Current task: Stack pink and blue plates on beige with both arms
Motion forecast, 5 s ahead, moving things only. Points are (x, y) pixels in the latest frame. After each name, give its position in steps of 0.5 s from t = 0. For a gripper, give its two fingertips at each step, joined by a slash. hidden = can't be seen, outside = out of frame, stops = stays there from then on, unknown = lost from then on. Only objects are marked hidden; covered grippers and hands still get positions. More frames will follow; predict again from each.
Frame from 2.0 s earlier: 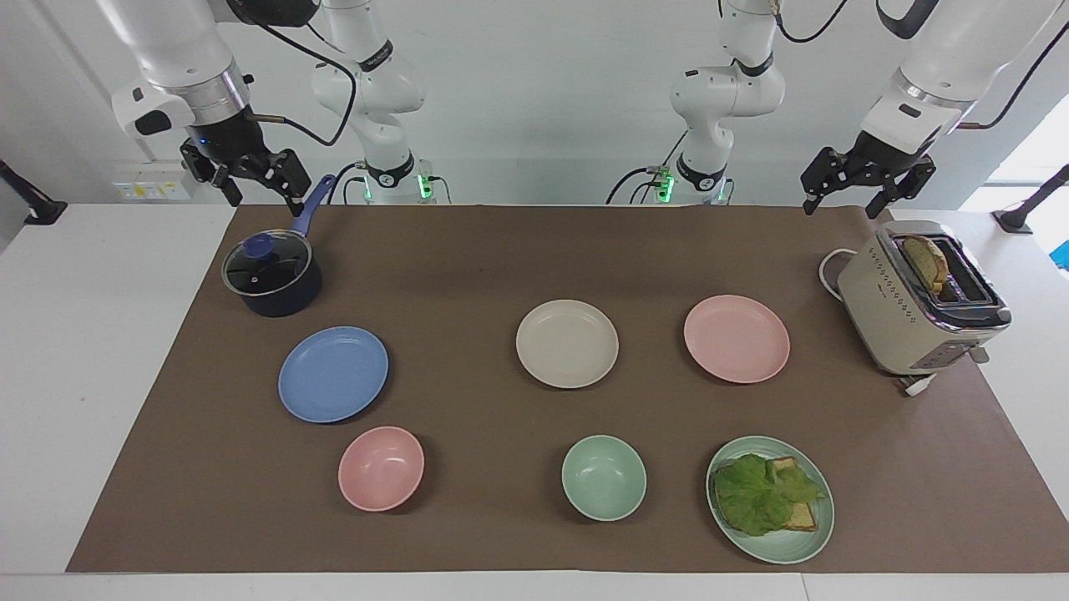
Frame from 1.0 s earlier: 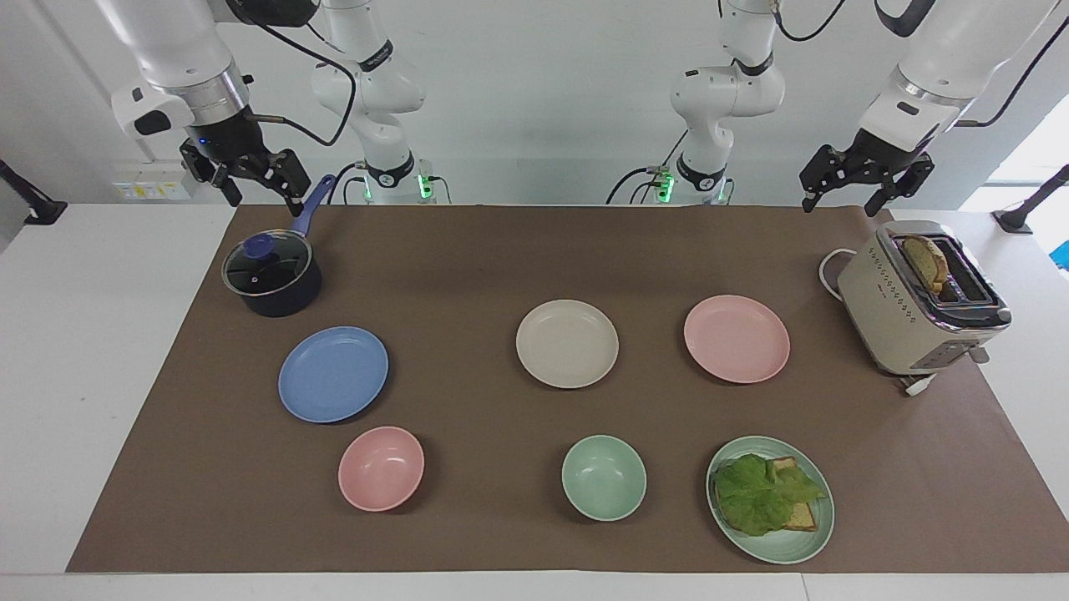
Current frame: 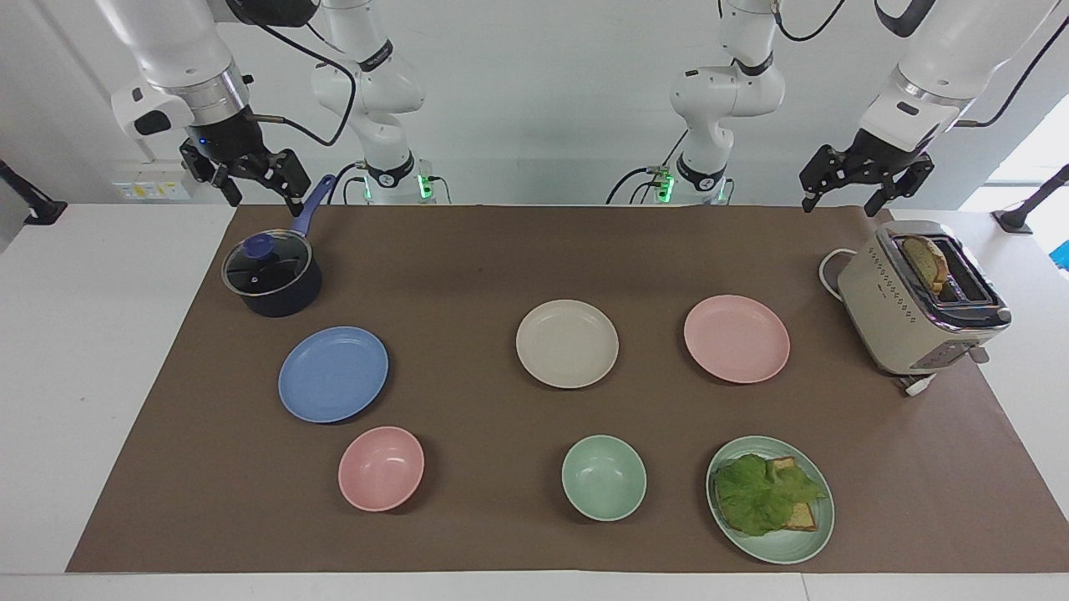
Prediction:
pink plate: (737, 339) (737, 339) (737, 339) (737, 339) (737, 339) (735, 339) (737, 333) (745, 320) (711, 309) (638, 314) (583, 329)
robot's left gripper: (810, 208)/(868, 211) (798, 231)/(853, 234) (781, 271)/(832, 272) (763, 309)/(808, 309) (756, 328)/(798, 329) (760, 332)/(790, 333) (778, 336)/(782, 336) (800, 320)/(803, 320) (776, 293)/(778, 293) (684, 303)/(687, 303) (626, 318)/(628, 318)

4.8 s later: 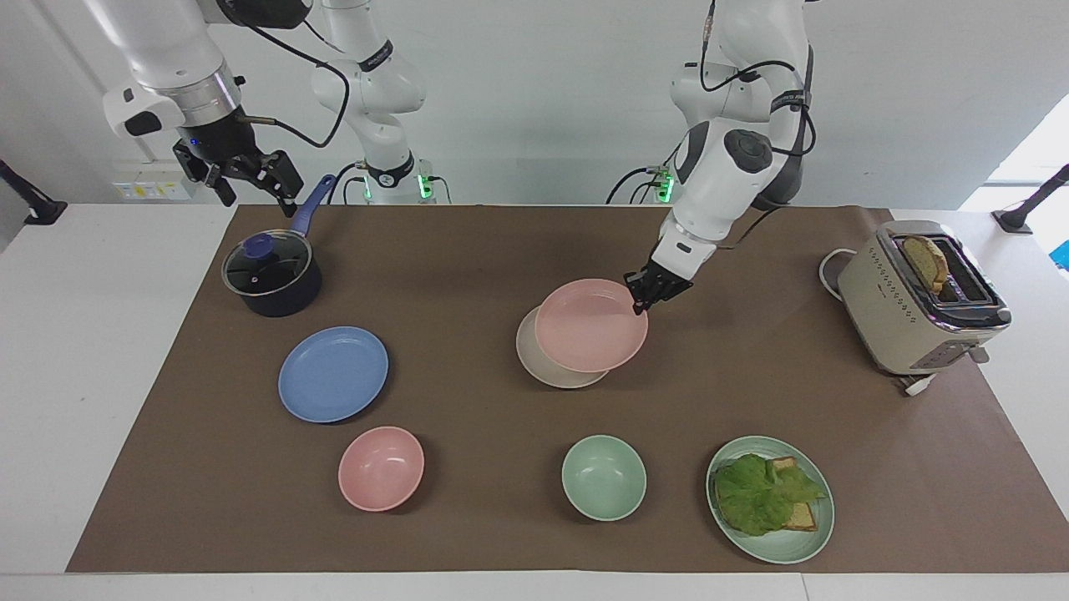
pink plate: (591, 326) (570, 335) stops
robot's left gripper: (637, 313)/(639, 313) (615, 325)/(617, 325) (612, 326)/(614, 326) (612, 328)/(614, 328) (612, 329)/(614, 328) (608, 329)/(619, 329) (610, 326)/(651, 323) (688, 307)/(733, 302) (754, 273)/(805, 273) (779, 250)/(834, 249) (804, 214)/(862, 214)
robot's right gripper: (233, 202)/(290, 212) (232, 202)/(289, 212) (231, 202)/(288, 213) (231, 202)/(288, 213) (231, 202)/(288, 213) (227, 203)/(285, 212) (226, 203)/(283, 212) (226, 204)/(284, 213) (224, 215)/(280, 225) (227, 268)/(280, 276) (241, 320)/(289, 324)

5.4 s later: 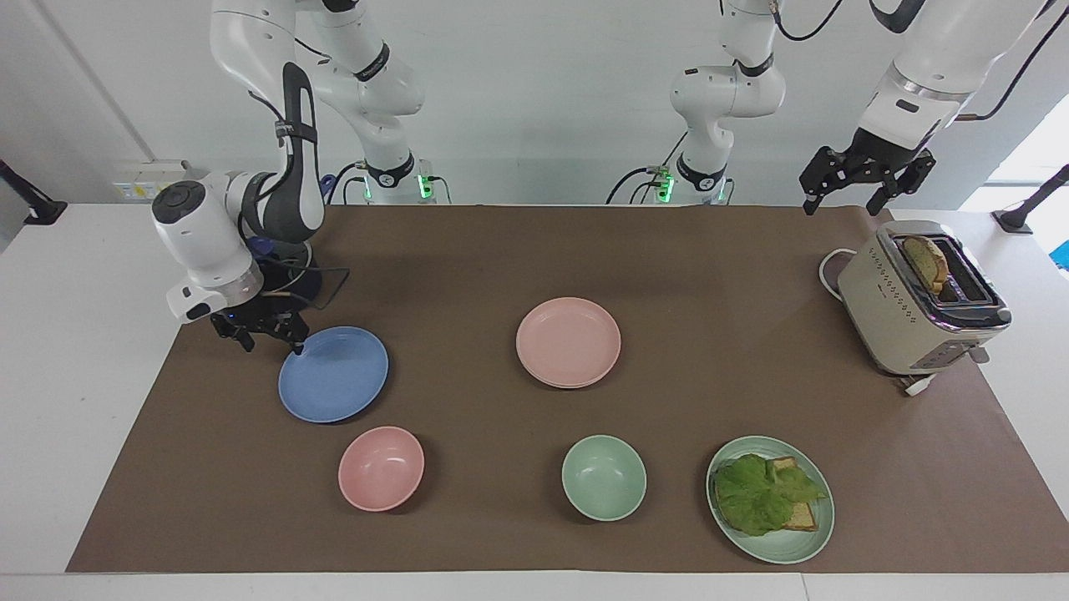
blue plate: (332, 374) (332, 374) (332, 374) (337, 369) (342, 357) (385, 318) (486, 319) (539, 329) (560, 332) stops
robot's right gripper: (252, 348)/(298, 351) (269, 365)/(300, 364) (278, 367)/(298, 366) (288, 367)/(290, 367) (291, 356)/(292, 356) (333, 323)/(334, 323) (438, 321)/(440, 321) (486, 332)/(487, 332) (509, 333)/(511, 333) stops

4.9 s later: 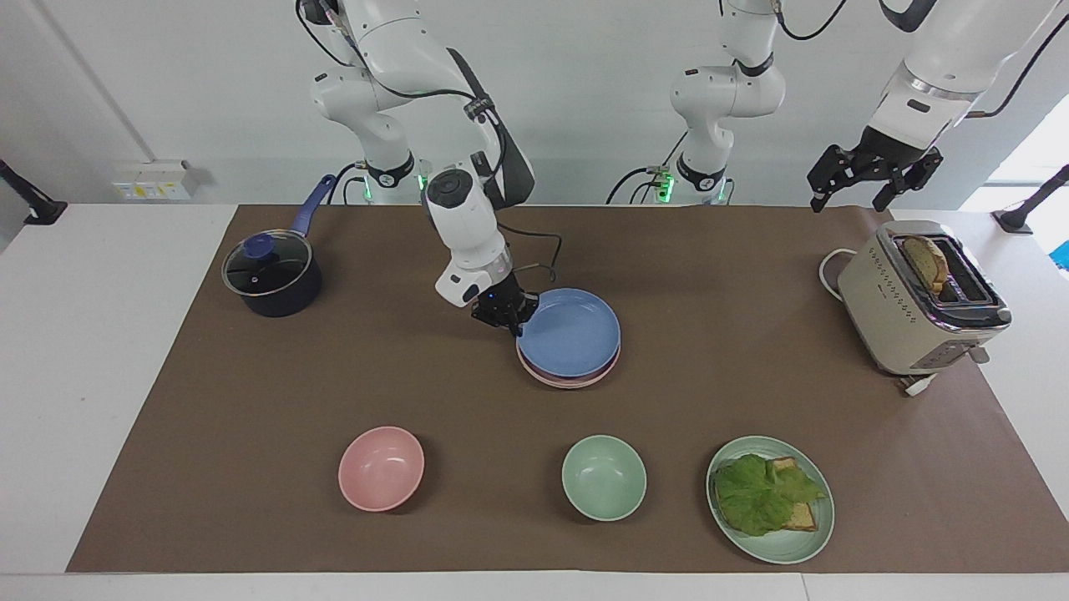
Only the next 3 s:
robot's right gripper: (516, 335)/(518, 334) (517, 342)/(518, 342) (503, 346)/(524, 343) (417, 318)/(464, 316) (306, 236)/(356, 242) (247, 194)/(300, 206) (237, 194)/(294, 208)

